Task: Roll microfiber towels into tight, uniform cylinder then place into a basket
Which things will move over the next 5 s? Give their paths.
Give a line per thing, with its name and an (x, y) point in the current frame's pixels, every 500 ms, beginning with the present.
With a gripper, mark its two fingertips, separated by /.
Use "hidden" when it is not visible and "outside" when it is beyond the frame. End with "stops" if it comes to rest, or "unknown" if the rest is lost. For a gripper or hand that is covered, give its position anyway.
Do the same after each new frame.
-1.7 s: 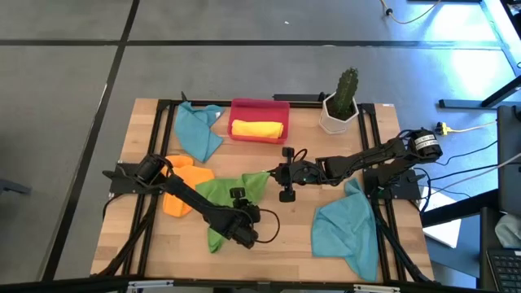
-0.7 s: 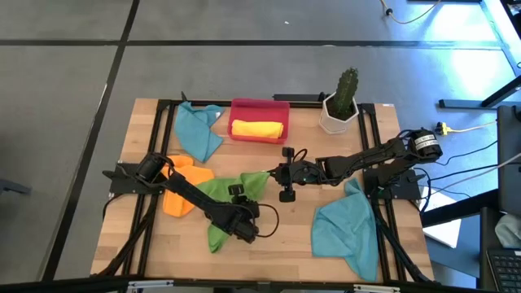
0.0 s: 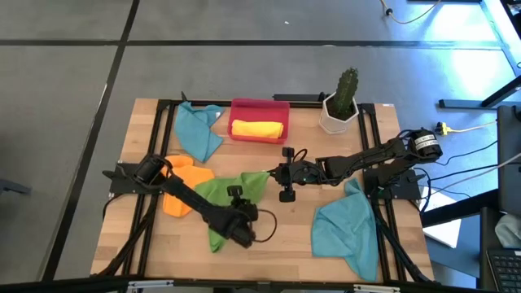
green microfiber towel: (230, 203) (232, 202) (244, 195) (260, 171) (263, 175) (263, 193) (263, 211) (264, 205) (265, 200) stops
robot's left gripper: (249, 200)/(249, 200) (245, 201)/(245, 201) (240, 186)/(240, 186) (227, 153)/(227, 153) (232, 188)/(232, 188) (231, 198)/(231, 198) (222, 177)/(222, 177) (217, 155)/(217, 155) (224, 173)/(224, 173) (225, 165)/(225, 165) (236, 168)/(236, 168)
robot's right gripper: (267, 174)/(268, 173) (268, 174)/(268, 173) (280, 163)/(280, 163) (295, 149)/(295, 149) (299, 180)/(299, 180) (303, 185)/(303, 185) (297, 167)/(297, 167) (292, 148)/(292, 148) (290, 159)/(291, 159) (291, 146)/(291, 145) (289, 150)/(289, 150)

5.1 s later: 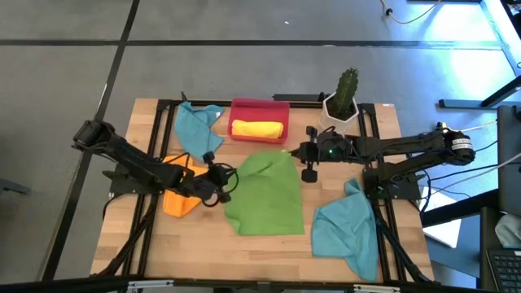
green microfiber towel: (265, 195) (265, 208) (265, 209) (263, 211) (262, 213) stops
robot's left gripper: (237, 171)/(237, 171) (234, 201)/(234, 201) (232, 219)/(232, 219) (231, 225)/(231, 225) (224, 239)/(224, 239) (232, 238)/(232, 238) (233, 238)/(233, 238) (234, 235)/(232, 242) (248, 208)/(247, 217) (248, 205)/(248, 212) (246, 202)/(247, 209)
robot's right gripper: (288, 156)/(288, 155) (291, 187)/(291, 186) (300, 207)/(300, 206) (307, 218)/(305, 214) (306, 216)/(303, 211) (300, 205)/(298, 199) (298, 201)/(297, 195) (298, 201)/(297, 195) (295, 196)/(295, 191) (288, 207)/(287, 201) (292, 226)/(289, 221)

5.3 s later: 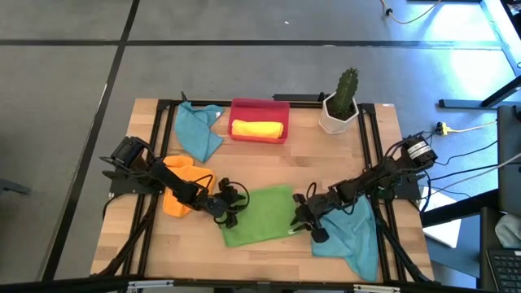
robot's left gripper: (246, 199)/(247, 206) (251, 214)/(251, 222) (251, 252)/(250, 260) (239, 238)/(241, 246) (229, 245)/(231, 252) (217, 240)/(221, 246) (209, 218)/(213, 223) (214, 210)/(218, 216) (215, 218)/(218, 224) (220, 235)/(221, 242) (223, 229)/(225, 236)
robot's right gripper: (294, 232)/(291, 227) (282, 225)/(280, 219) (273, 221)/(271, 215) (266, 218)/(265, 213) (265, 213)/(264, 208) stops

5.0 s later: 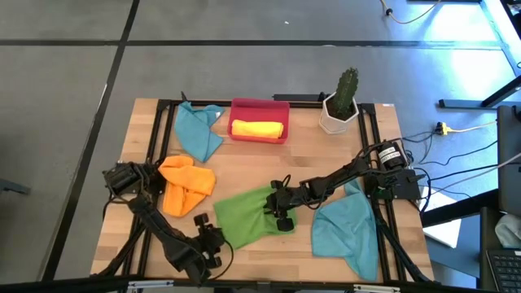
green microfiber towel: (252, 216) (252, 216) (252, 216) (253, 219) (253, 221) (253, 221) (253, 220) (252, 219) (253, 218) (258, 208) (260, 201)
robot's left gripper: (223, 229)/(225, 236) (223, 225)/(225, 232) (222, 224)/(224, 231) (227, 233)/(228, 241) (235, 245)/(236, 253) (236, 252)/(237, 261) (226, 239)/(227, 247) (226, 230)/(226, 234) (226, 223)/(226, 223) (231, 202)/(231, 203) (226, 201)/(226, 202)
robot's right gripper: (266, 213)/(265, 208) (266, 213)/(265, 208) (266, 213)/(265, 208) (266, 213)/(265, 208) (266, 213)/(265, 208) (266, 213)/(265, 208) (266, 213)/(265, 208) (266, 213)/(265, 208) (266, 213)/(265, 208) (266, 204)/(266, 198) (276, 204)/(276, 198)

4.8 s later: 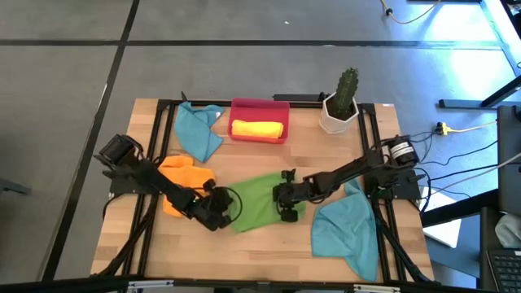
robot's left gripper: (230, 200)/(230, 200) (228, 208)/(229, 211) (226, 220)/(227, 222) (227, 217)/(227, 219) (224, 215)/(225, 217) (227, 220)/(228, 222) (228, 232)/(229, 234) (231, 224)/(232, 226) (228, 234)/(228, 237) (225, 234)/(225, 236) (231, 219)/(231, 220)
robot's right gripper: (275, 201)/(275, 195) (264, 214)/(263, 208) (247, 220)/(246, 215) (239, 218)/(238, 212) stops

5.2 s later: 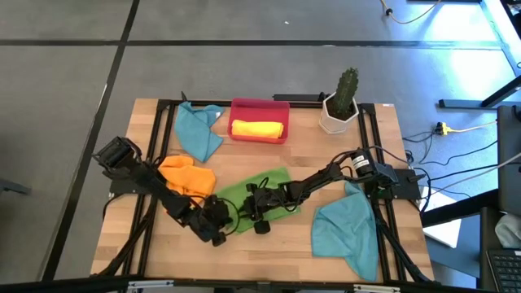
robot's left gripper: (231, 222)/(231, 223) (228, 241)/(228, 242) (230, 223)/(230, 223) (234, 228)/(234, 228) (230, 238)/(230, 238) (230, 245)/(230, 245) (233, 228)/(233, 228) (238, 227)/(238, 228) (232, 227)/(232, 228) (230, 217)/(227, 223) (233, 221)/(230, 228)
robot's right gripper: (241, 216)/(240, 211) (242, 216)/(240, 211) (242, 216)/(240, 211) (242, 216)/(240, 211) (242, 216)/(241, 211) (242, 218)/(241, 213) (244, 226)/(242, 220) (247, 233)/(245, 227) (261, 240)/(259, 233) (267, 244)/(266, 237) (269, 242)/(268, 235)

